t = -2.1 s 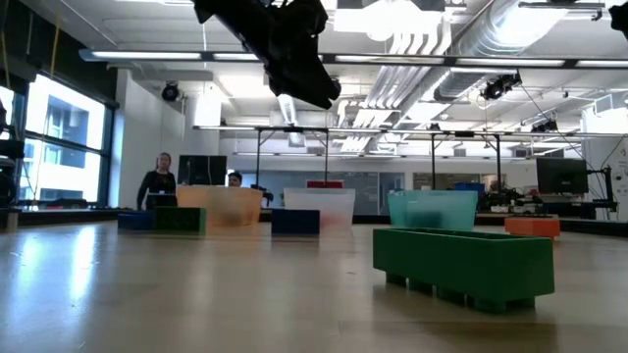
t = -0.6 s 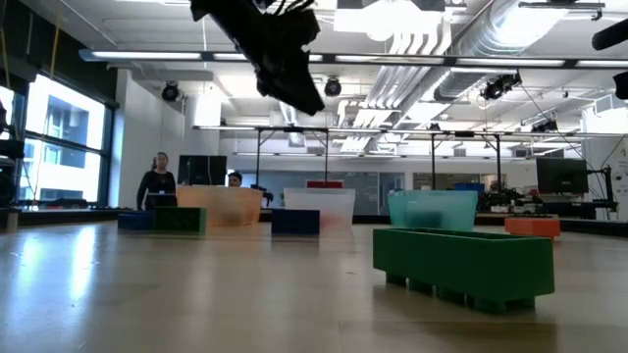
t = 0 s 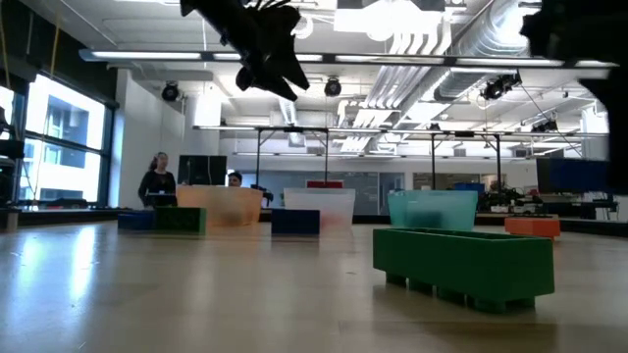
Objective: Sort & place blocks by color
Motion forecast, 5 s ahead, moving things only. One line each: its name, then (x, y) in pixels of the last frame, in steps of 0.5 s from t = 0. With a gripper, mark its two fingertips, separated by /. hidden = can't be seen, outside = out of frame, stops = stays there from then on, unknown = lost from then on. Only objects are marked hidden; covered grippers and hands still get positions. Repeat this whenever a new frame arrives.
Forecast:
blue block: (595, 176) (443, 120) (370, 103) (329, 89) (315, 67) (312, 59) (312, 73) (286, 103) (241, 141) (229, 172) (228, 188)
robot's left gripper: (295, 98)/(306, 89) (300, 92)/(312, 72) (307, 82)/(317, 56) (307, 83)/(318, 57) (308, 81)/(319, 56) (315, 71)/(320, 58) (315, 72)/(319, 64) (278, 111)/(283, 108) (235, 141)/(240, 142) (221, 167)/(226, 167) (223, 186)/(227, 186)
robot's right gripper: (618, 186)/outside (446, 127)/(453, 126) (373, 117)/(376, 114) (333, 100)/(337, 96) (321, 73)/(327, 70) (318, 68)/(323, 65) (318, 70)/(327, 63) (326, 71)/(341, 62) (327, 66)/(345, 61) (327, 68)/(344, 65) (327, 70)/(344, 67)

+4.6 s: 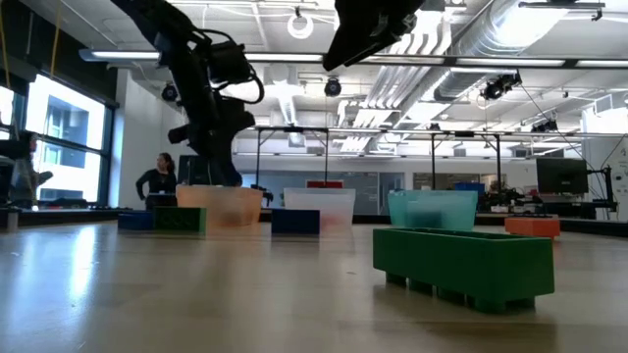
blue block: (229, 177) (228, 191) (228, 205) (228, 215) stops
robot's left gripper: (221, 171)/(226, 171) (221, 185)/(226, 186) (216, 177)/(226, 181) (234, 138)/(243, 138) (234, 114)/(241, 110) (229, 112)/(236, 107) (231, 110)/(237, 105) (234, 107)/(240, 102) (237, 105)/(243, 100) stops
robot's right gripper: (327, 68)/(344, 65) (328, 71)/(345, 68) (344, 85)/(361, 81) (390, 123)/(409, 116) (448, 136)/(467, 125) (479, 135)/(497, 120) (482, 126)/(502, 113) (500, 142)/(528, 139) (517, 185)/(554, 185) (524, 215)/(563, 217) (529, 232)/(565, 234)

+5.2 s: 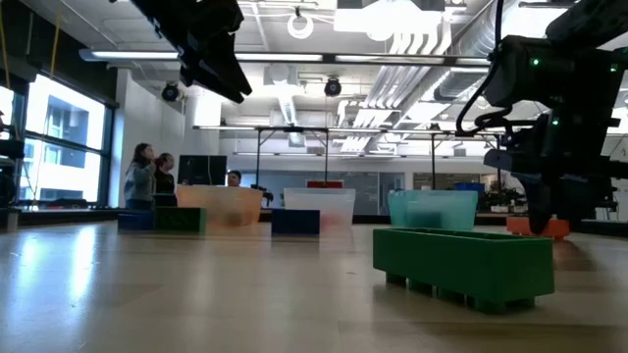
orange block: (538, 228) (484, 196) (415, 105) (371, 56) (345, 74) (329, 93) (323, 87) (322, 87) (315, 104) (305, 148) (313, 166)
robot's left gripper: (243, 100)/(250, 94) (246, 98)/(257, 87) (273, 77)/(284, 54) (292, 75)/(302, 50) (303, 71)/(313, 45) (310, 98)/(322, 74) (320, 100)/(329, 82) (325, 92)/(329, 82) (319, 102)/(322, 95) (303, 149)/(307, 147) (311, 165)/(315, 164)
robot's right gripper: (538, 233)/(557, 234) (497, 209)/(509, 212) (409, 109)/(416, 115) (374, 45)/(380, 50) (351, 91)/(357, 91) (334, 104)/(340, 103) (329, 98)/(334, 97) (329, 98)/(338, 96) (337, 106)/(354, 104) (333, 107)/(351, 110) (332, 108)/(349, 112)

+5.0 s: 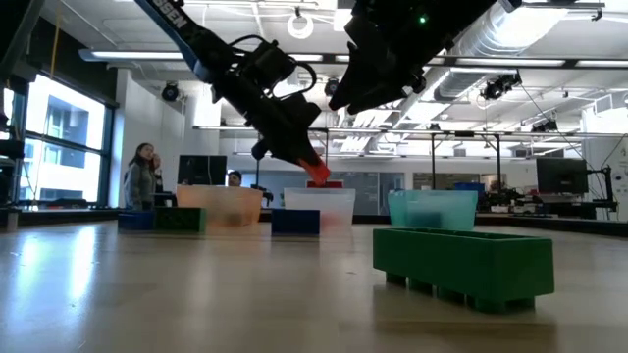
orange block: (313, 166) (317, 211) (318, 221) stops
green block: (180, 221) (180, 221) (180, 221) (180, 221) (180, 221) (180, 221) (183, 217) (203, 202) (231, 176) (297, 112) (320, 84)
robot's left gripper: (311, 165)/(315, 164) (309, 163)/(319, 160) (271, 163)/(281, 160) (228, 163)/(223, 161) (188, 185)/(172, 186) (175, 207)/(157, 209) (175, 221)/(162, 225) (181, 223)/(177, 225) (227, 188)/(223, 189) (295, 127)/(292, 126) (316, 99)/(315, 98)
robot's right gripper: (332, 108)/(349, 112) (332, 108)/(348, 114) (334, 111)/(350, 116) (338, 116)/(353, 121) (339, 117)/(353, 122) (339, 117)/(353, 122) (339, 117)/(353, 122) (339, 117)/(353, 122) (326, 101)/(335, 111) (317, 87)/(324, 98) (314, 82)/(319, 92)

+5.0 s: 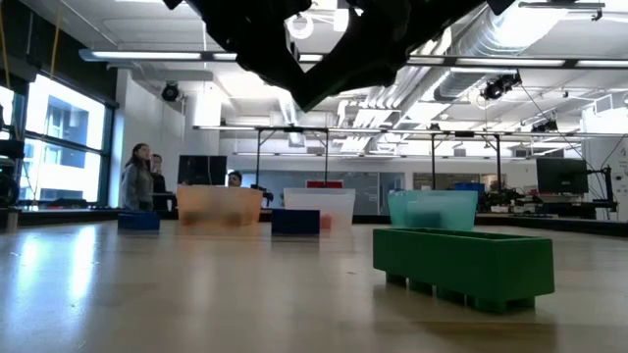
green block: (320, 84) (320, 84) (338, 109) (377, 142) (408, 157) (422, 180) (429, 198) (428, 210) (428, 217) stops
robot's left gripper: (316, 99)/(315, 98) (318, 99)/(316, 97) (300, 116)/(299, 117) (225, 148)/(216, 152) (153, 168)/(124, 172) (147, 162)/(117, 172) (133, 156)/(102, 168) (133, 150)/(109, 156) (150, 154)/(126, 153) (152, 180)/(124, 179) (149, 209)/(120, 211)
robot's right gripper: (314, 82)/(319, 92) (316, 87)/(319, 90) (339, 117)/(342, 118) (373, 147)/(376, 146) (410, 164)/(413, 161) (433, 187)/(437, 185) (427, 190)/(432, 189) (420, 179)/(430, 177) (411, 144)/(422, 144) stops

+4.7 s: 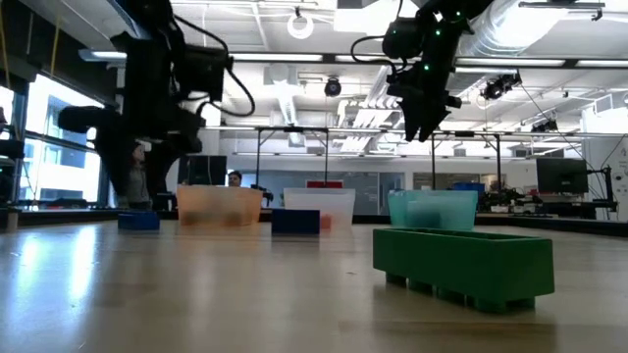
blue block: (138, 222) (138, 222) (145, 216) (178, 188) (212, 160) (222, 163) (227, 177) (225, 194) (224, 208) stops
robot's left gripper: (152, 197)/(123, 196) (154, 216)/(125, 219) (146, 225)/(133, 226) (176, 199)/(167, 200) (218, 161)/(214, 163) (227, 160)/(227, 163) (229, 178)/(230, 182) (227, 175)/(228, 182) (228, 165)/(227, 177) (234, 163)/(234, 176) (235, 164)/(236, 176)
robot's right gripper: (410, 142)/(421, 143) (409, 142)/(421, 143) (408, 142)/(421, 143) (403, 138)/(413, 141) (418, 129)/(427, 134) (441, 116)/(449, 120) (495, 98)/(497, 104) (581, 65)/(572, 80) outside outside outside

